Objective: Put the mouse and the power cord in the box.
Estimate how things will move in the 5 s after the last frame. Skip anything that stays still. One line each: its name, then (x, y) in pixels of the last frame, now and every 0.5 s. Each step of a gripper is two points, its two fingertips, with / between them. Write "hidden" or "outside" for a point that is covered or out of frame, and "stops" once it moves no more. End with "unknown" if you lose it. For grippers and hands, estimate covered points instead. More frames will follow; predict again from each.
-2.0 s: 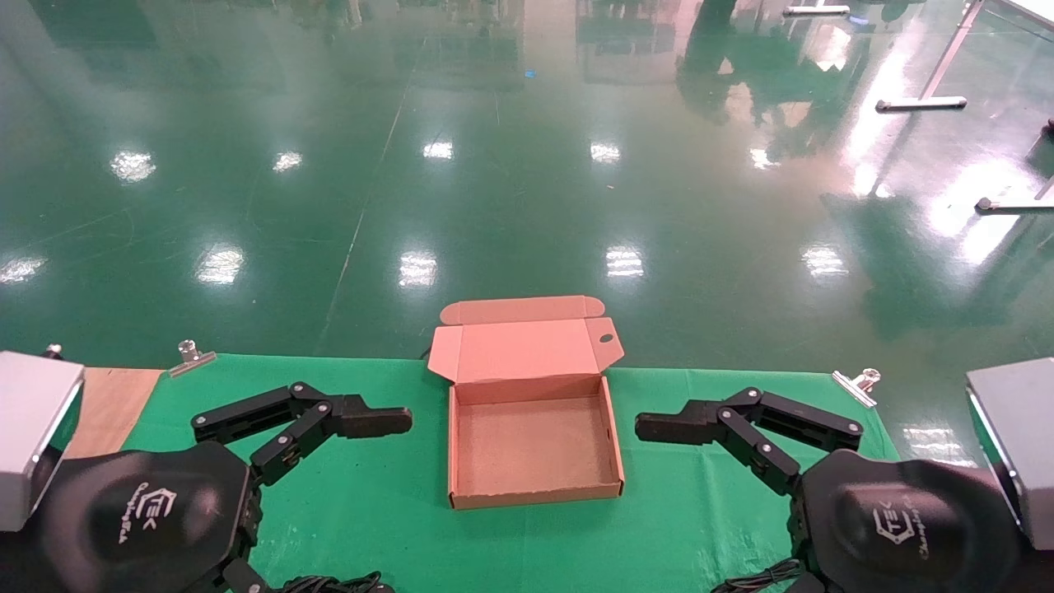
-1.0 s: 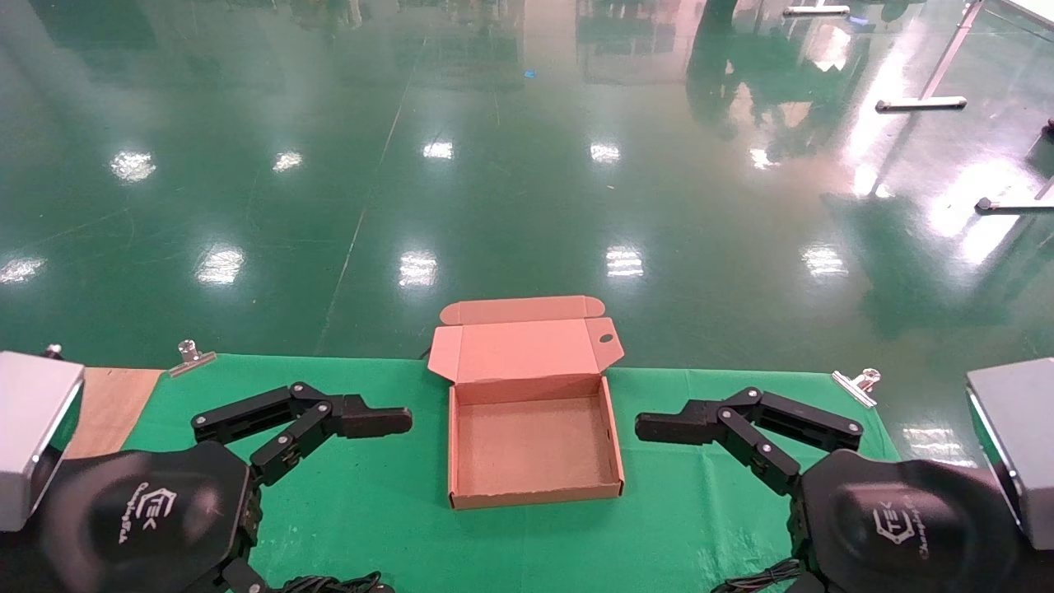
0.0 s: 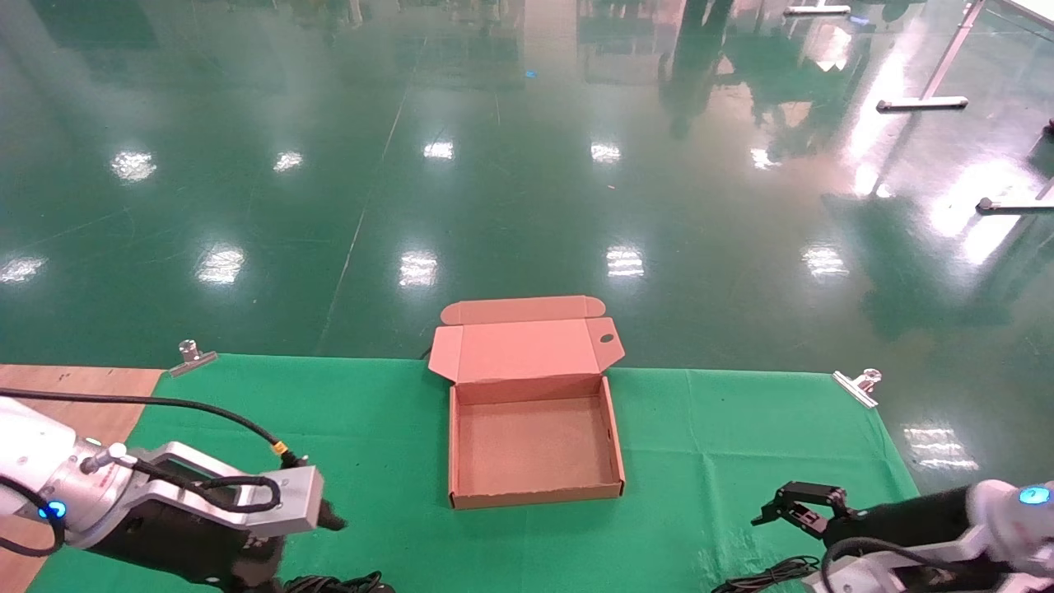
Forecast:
black bundled power cord: (329, 588) (329, 588) (329, 588) (329, 588) (329, 588) (330, 587) (331, 586) (341, 565) (382, 465) (485, 359) (534, 313)
black wired mouse: (856, 585) (856, 585) (856, 585) (856, 585) (856, 585) (856, 585) (854, 585) (833, 567) (735, 481) (679, 406) (607, 351)
robot's left gripper: outside/(350, 541) outside/(327, 553) outside/(334, 551) outside/(323, 564) outside/(311, 565) outside/(309, 576) outside outside/(313, 580) (351, 483)/(354, 470) (453, 351)/(455, 338) (492, 316)/(494, 304)
robot's right gripper: outside/(756, 539) outside/(751, 527) outside/(738, 533) outside/(738, 557) outside/(739, 558) outside/(746, 572) outside/(762, 588) (761, 565)/(759, 561) (751, 462)/(749, 458) (695, 351)/(693, 347) (622, 321)/(621, 318)

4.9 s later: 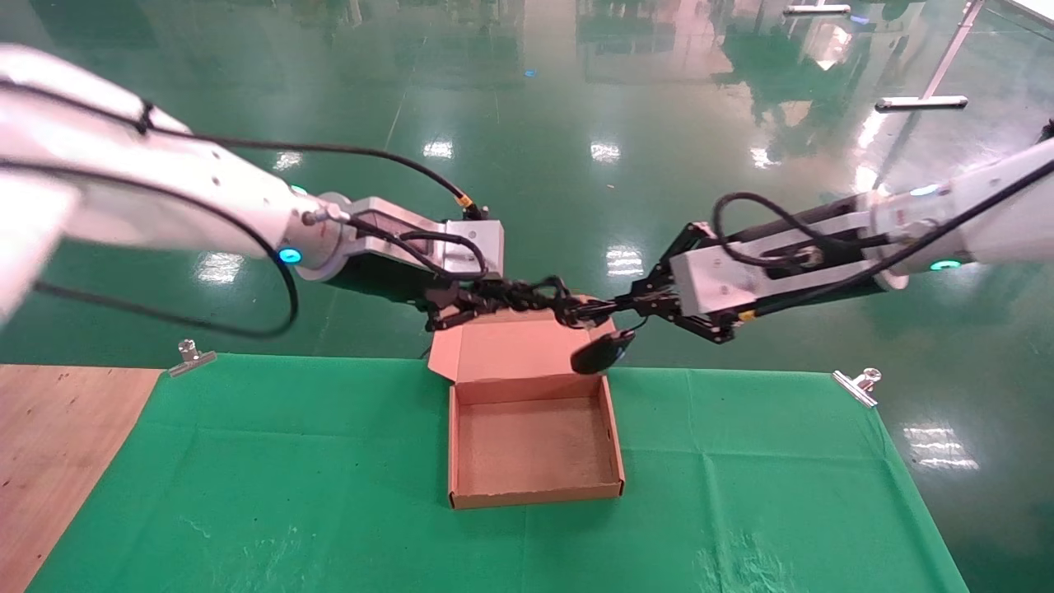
black bundled power cord: (529, 300) (553, 364) (548, 409) (548, 419) stops
black wired mouse: (601, 343) (631, 385) (672, 379) (671, 394) (659, 405) (599, 406) (523, 444) (516, 449) stops
robot's left gripper: (492, 316)/(493, 303) (517, 359)/(518, 348) (524, 404)/(524, 393) (529, 408)/(529, 396) (539, 406)/(537, 383) (493, 400)/(482, 357) (395, 401)/(371, 345) (375, 425)/(347, 366) (381, 426)/(353, 368) (383, 426)/(355, 367) (408, 417)/(377, 355)
robot's right gripper: (632, 324)/(631, 320) (618, 326)/(617, 323) (654, 333)/(654, 330) (672, 337)/(672, 333) (655, 357)/(654, 353) (585, 359)/(584, 356) (509, 394)/(507, 391) (497, 412)/(496, 409) (529, 425)/(528, 422) (528, 430)/(525, 417) (517, 467)/(517, 426)

